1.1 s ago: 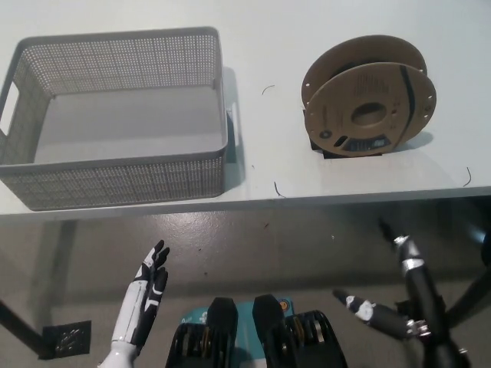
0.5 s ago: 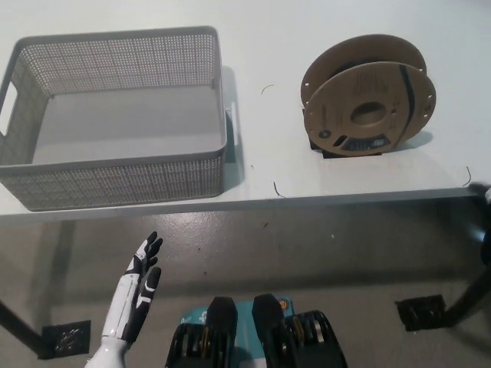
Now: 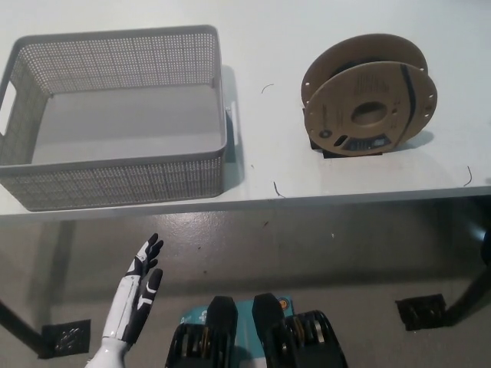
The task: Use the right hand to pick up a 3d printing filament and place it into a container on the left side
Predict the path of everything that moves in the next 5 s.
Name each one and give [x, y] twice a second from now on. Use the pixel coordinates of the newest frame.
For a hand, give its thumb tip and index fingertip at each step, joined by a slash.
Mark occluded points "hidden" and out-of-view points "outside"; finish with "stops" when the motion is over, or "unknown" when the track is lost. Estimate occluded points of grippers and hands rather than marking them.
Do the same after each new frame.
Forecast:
brown cardboard filament spool: [370, 95] [370, 95] [370, 95] [370, 95] [367, 94] [357, 87] [359, 82] [362, 77] [384, 40] [349, 0] [213, 0]
left robot hand: [159, 269]/[156, 234] [165, 275]/[161, 240] [173, 280]/[168, 244] [175, 285]/[170, 249] [176, 286]/[171, 249] [178, 282]/[174, 246] [180, 276]/[176, 239] [181, 276]/[177, 240] [182, 281]/[178, 247] [184, 283]/[180, 250] [189, 284]/[186, 251]
right robot hand: outside [457, 76]/[473, 12] [411, 65]/[419, 0] [393, 78]/[366, 7] [383, 93]/[362, 28] [356, 83]/[346, 18] [351, 63]/[364, 9] [372, 50]/[399, 22] [414, 17]/[420, 19] [376, 0]/[378, 0] [216, 0]/[230, 0]

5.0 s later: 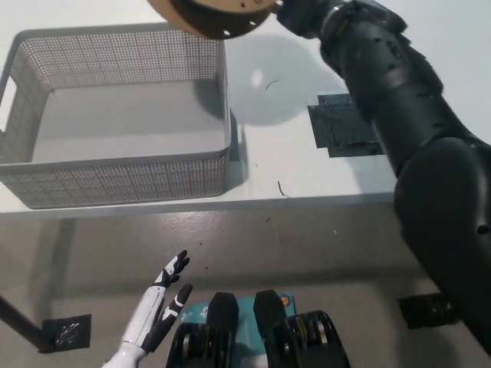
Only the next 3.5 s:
brown cardboard filament spool: [213, 0] [168, 27] [135, 73] [94, 119] [69, 118] [79, 117] [103, 113] [120, 109]
left robot hand: [189, 284]/[186, 251] [194, 284]/[190, 249] [200, 282]/[197, 246] [207, 279]/[204, 242] [208, 280]/[204, 243] [207, 283]/[203, 247] [207, 287]/[203, 252] [208, 287]/[204, 254]
right robot hand: [216, 0]/[230, 0] [172, 0]/[189, 0] [116, 23]/[148, 0] [73, 8]/[111, 0] outside [297, 86]/[319, 0] [289, 148]/[307, 50] [308, 264]/[335, 160]

